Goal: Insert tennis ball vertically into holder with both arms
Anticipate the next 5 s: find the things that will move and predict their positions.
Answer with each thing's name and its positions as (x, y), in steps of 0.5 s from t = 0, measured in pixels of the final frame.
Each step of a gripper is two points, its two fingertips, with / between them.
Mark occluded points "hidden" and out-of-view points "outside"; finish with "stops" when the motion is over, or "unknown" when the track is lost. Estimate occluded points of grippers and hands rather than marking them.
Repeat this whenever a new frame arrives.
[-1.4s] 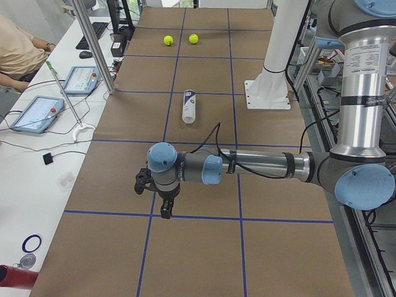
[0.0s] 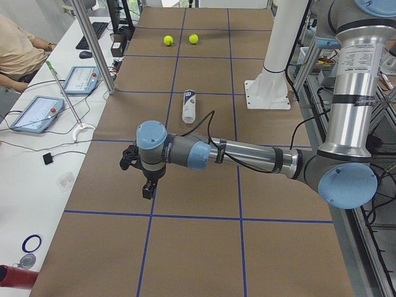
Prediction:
robot's left gripper: (152, 196)/(160, 176) (134, 176)/(147, 159) (131, 119)/(146, 111) (154, 98)/(169, 95) (168, 89)/(183, 89) (175, 89)/(189, 89) (179, 93)/(193, 94) (181, 98)/(195, 98) (183, 101)/(196, 100) stops

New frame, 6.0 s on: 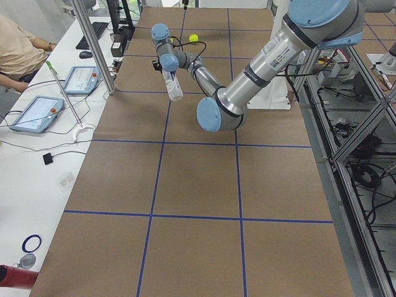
clear tennis ball tube: (171, 84) (170, 74) (173, 68) (177, 64) (177, 68) (176, 74) (177, 78) stops
robot's left gripper: (163, 74)/(174, 72) (158, 60)/(169, 58) (159, 52)/(170, 50) (168, 52)/(180, 49) (168, 63)/(179, 59) (167, 68)/(178, 64) stops
robot's right gripper: (186, 9)/(184, 4) (185, 9)/(183, 4) (183, 9)/(181, 4) (182, 9)/(180, 3) (180, 9)/(178, 4) (179, 17)/(179, 12) (181, 26)/(182, 20) (187, 32)/(187, 26) (191, 36)/(191, 30) (193, 40)/(193, 34) (195, 41)/(194, 35)

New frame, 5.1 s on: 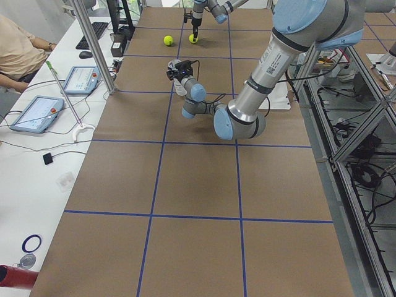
yellow tennis ball: (194, 39) (189, 39) (183, 37) (176, 33) (172, 33) (175, 41) (177, 49) (179, 55) (181, 64) (182, 75) (183, 86)
robot's right gripper: (195, 41)/(194, 35) (192, 42)/(191, 38) (183, 38)/(183, 35) (175, 34)/(175, 30) (170, 36)/(172, 33) (173, 42)/(176, 39) (178, 56)/(180, 52) (180, 61)/(183, 56) (181, 59)/(184, 52) (181, 57)/(184, 50) (168, 39)/(168, 32)

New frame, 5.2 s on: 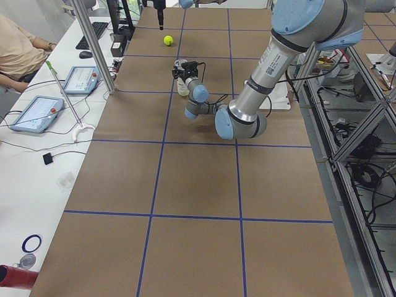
robot's left gripper: (175, 67)/(186, 65) (174, 67)/(186, 65) (174, 67)/(185, 65) (174, 67)/(186, 65) (174, 67)/(185, 65) (174, 67)/(186, 65) (173, 68)/(186, 65) (173, 64)/(187, 61) (171, 62)/(185, 59) (164, 65)/(178, 61) (159, 69)/(173, 64)
robot's right gripper: (162, 31)/(162, 24) (154, 26)/(152, 20) (155, 31)/(154, 25) (164, 40)/(164, 33) (168, 42)/(167, 35) (169, 43)/(168, 36) (169, 43)/(168, 36) (169, 43)/(168, 36) (169, 43)/(168, 36) (171, 43)/(170, 37) (171, 44)/(169, 39)

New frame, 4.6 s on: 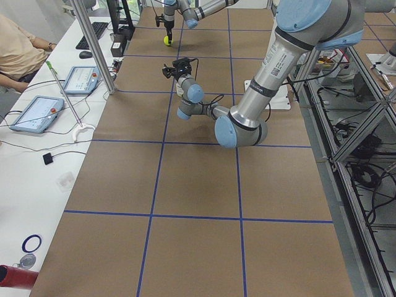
yellow tennis ball: (168, 41) (165, 41) (165, 39) (167, 37) (169, 37) (173, 44) (178, 54) (180, 65) (181, 76) (182, 81) (182, 81)
robot's left gripper: (163, 66)/(178, 62) (156, 71)/(171, 66) (150, 81)/(165, 75) (149, 87)/(163, 80) (150, 92)/(163, 84) (150, 95)/(163, 87) (150, 92)/(163, 85) (150, 92)/(164, 84) (150, 92)/(164, 84) (151, 91)/(164, 83) (150, 96)/(162, 86)
robot's right gripper: (171, 44)/(170, 38) (170, 44)/(168, 39) (166, 43)/(166, 39) (168, 38)/(168, 34) (171, 41)/(173, 37) (177, 49)/(179, 45) (181, 62)/(184, 56) (182, 65)/(184, 59) (182, 65)/(185, 56) (181, 64)/(184, 55) (169, 51)/(171, 42)

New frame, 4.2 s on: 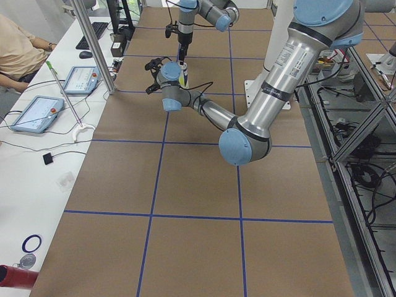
robot's left gripper: (150, 92)/(164, 84) (151, 92)/(164, 84) (144, 103)/(155, 92) (126, 127)/(138, 117) (120, 163)/(130, 148) (130, 192)/(133, 172) (152, 203)/(154, 182) (155, 204)/(161, 183) (159, 210)/(166, 189) (160, 211)/(168, 191) (161, 213)/(168, 192)
robot's right gripper: (182, 65)/(185, 56) (178, 61)/(180, 52) (164, 43)/(166, 35) (158, 27)/(159, 20) (163, 16)/(164, 9) (171, 10)/(172, 4) (180, 8)/(181, 2) (183, 7)/(184, 2) (184, 8)/(184, 2) (185, 8)/(186, 2) (187, 9)/(188, 3)

